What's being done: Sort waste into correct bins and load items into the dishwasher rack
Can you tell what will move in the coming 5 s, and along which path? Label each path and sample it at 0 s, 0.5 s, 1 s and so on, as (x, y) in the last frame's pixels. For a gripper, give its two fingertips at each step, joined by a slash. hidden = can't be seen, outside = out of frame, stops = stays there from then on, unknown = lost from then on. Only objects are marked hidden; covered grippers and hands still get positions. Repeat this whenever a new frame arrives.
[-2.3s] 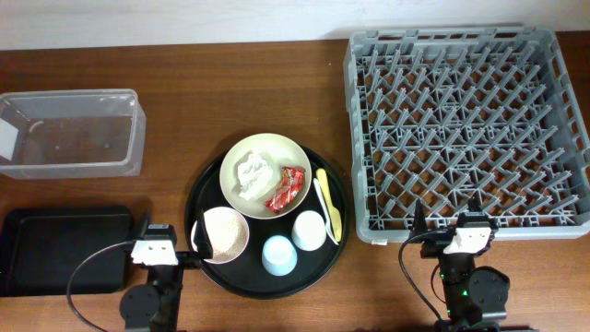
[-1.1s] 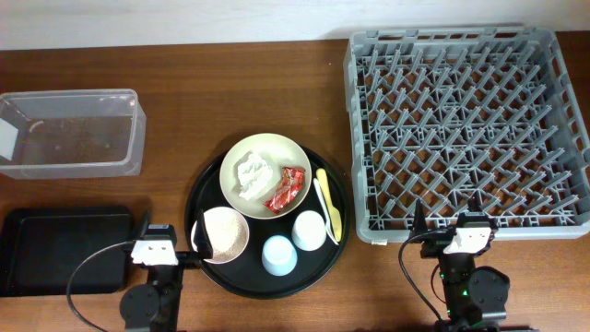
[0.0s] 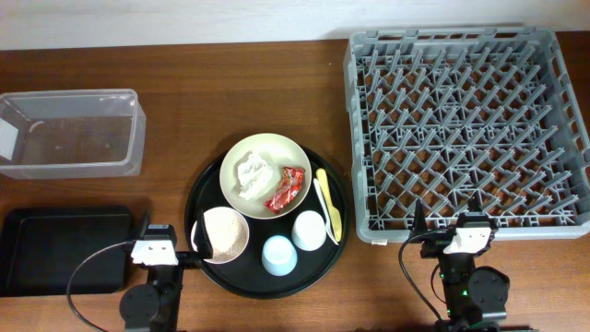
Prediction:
crumpled white napkin: (254, 175) (254, 175) (254, 175) (254, 175) (254, 175) (254, 175) (256, 176) (255, 178) (228, 129) (120, 129) (52, 136)
robot's left gripper: (149, 212)/(199, 211) (155, 207)/(205, 211) (113, 156)/(187, 176) (176, 114)/(221, 107) (223, 147)/(270, 146) (245, 175)/(276, 174) (250, 175)/(271, 174) (254, 174)/(261, 174) (259, 126)/(259, 126) (59, 99)/(59, 99) (54, 121)/(54, 121)

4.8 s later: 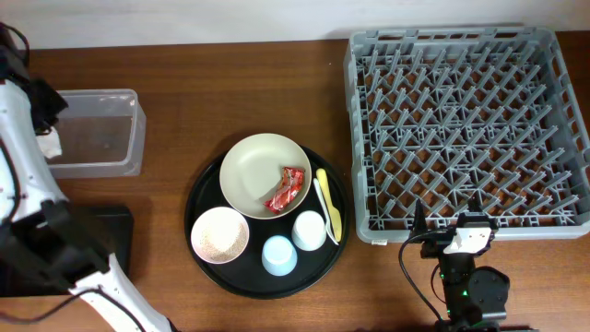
crumpled white napkin: (45, 141) (62, 132) (79, 141) stops
red snack wrapper: (286, 189) (286, 189) (286, 189) (286, 189) (286, 189) (286, 189) (284, 191) (281, 194) (278, 193) (275, 193) (209, 167)
robot's left gripper: (44, 124)/(44, 124) (67, 122)/(67, 122) (57, 131)/(76, 119) (104, 100)/(125, 86) (278, 152)/(295, 154) (277, 187)/(295, 188) (281, 187)/(298, 186) (280, 188)/(297, 188) (282, 187)/(289, 187) (284, 186)/(284, 186) (237, 118)/(237, 118)

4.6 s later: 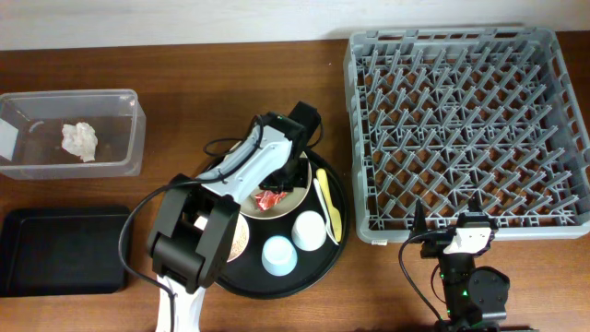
red snack wrapper: (274, 193) (193, 160) (113, 128) (99, 129) (102, 137) (105, 146) stops
robot's left gripper: (283, 187)/(283, 187) (204, 109)/(204, 109) (102, 97)/(102, 97) (103, 129)/(103, 129) (93, 132)/(113, 119) (136, 144)/(155, 134) (238, 224)/(249, 224) (247, 232)/(256, 233) (231, 228)/(253, 227) (228, 230)/(259, 229) (235, 231)/(259, 229)

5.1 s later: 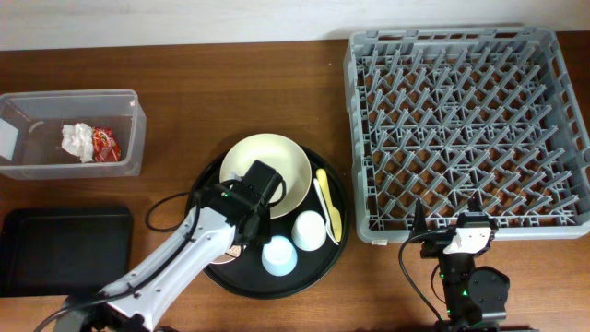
small pink bowl: (219, 235) (219, 235) (219, 235) (219, 235) (219, 235) (218, 234) (216, 221) (204, 214) (149, 227) (95, 239) (61, 241)
white rice grains: (222, 237) (222, 237) (222, 237) (222, 237) (222, 237) (221, 236) (219, 223) (206, 216) (150, 232) (95, 247) (64, 257)
robot's left gripper: (235, 231)/(260, 229) (233, 237)/(257, 236) (234, 239)/(251, 238) (237, 236)/(249, 236) (234, 232)/(251, 234) (243, 236)/(248, 236) (243, 236)/(243, 236) (228, 206)/(228, 206) (98, 197)/(98, 197) (77, 204)/(77, 204) (66, 229)/(66, 229)

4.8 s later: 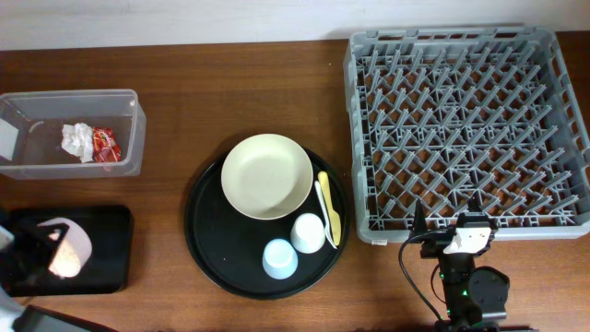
small pink bowl: (62, 247) (60, 233) (58, 219) (48, 221) (46, 219) (56, 217) (80, 180) (138, 181) (193, 213) (212, 230) (215, 239)
white rice grains: (62, 256) (68, 258) (74, 259) stops
robot's left gripper: (64, 223)/(64, 223) (56, 219)/(56, 219) (58, 213)/(58, 213) (50, 220)/(50, 220) (46, 219)/(46, 219) (48, 218)/(48, 218) (65, 189)/(65, 189) (156, 165)/(156, 165) (222, 207)/(222, 207) (241, 237)/(241, 237) (238, 242)/(242, 243)

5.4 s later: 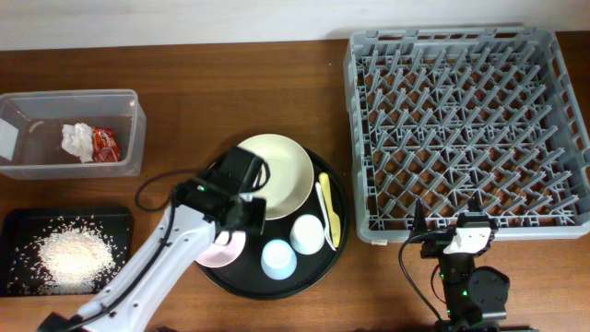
robot's left gripper: (239, 218)/(256, 219) (186, 169)/(224, 165) (188, 188)/(225, 184) (147, 184)/(194, 171) (147, 184)/(194, 171) (83, 199)/(124, 168) stops
robot's right gripper: (420, 201)/(469, 200) (420, 201)/(469, 200) (420, 201)/(469, 200) (420, 201)/(469, 200) (420, 201)/(469, 200) (420, 201)/(469, 200) (415, 203)/(464, 199) (427, 174)/(484, 159) (311, 141)/(334, 135) (278, 161)/(308, 142) (291, 157)/(313, 144)

